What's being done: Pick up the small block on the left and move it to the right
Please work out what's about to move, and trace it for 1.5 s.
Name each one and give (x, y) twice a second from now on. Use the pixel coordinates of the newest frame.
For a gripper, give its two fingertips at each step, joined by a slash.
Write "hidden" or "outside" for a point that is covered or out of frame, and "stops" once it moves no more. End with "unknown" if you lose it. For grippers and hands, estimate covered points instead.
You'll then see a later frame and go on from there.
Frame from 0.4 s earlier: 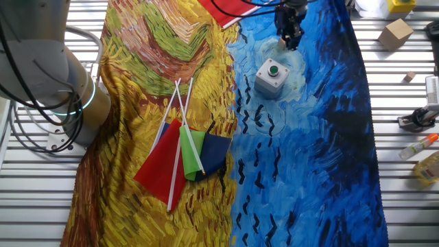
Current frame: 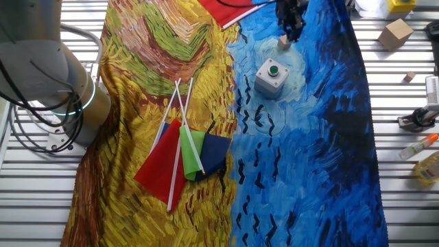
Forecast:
gripper: (280, 28)/(287, 43) (279, 16)/(284, 28) (281, 21)/(281, 21) (281, 21)/(281, 21)

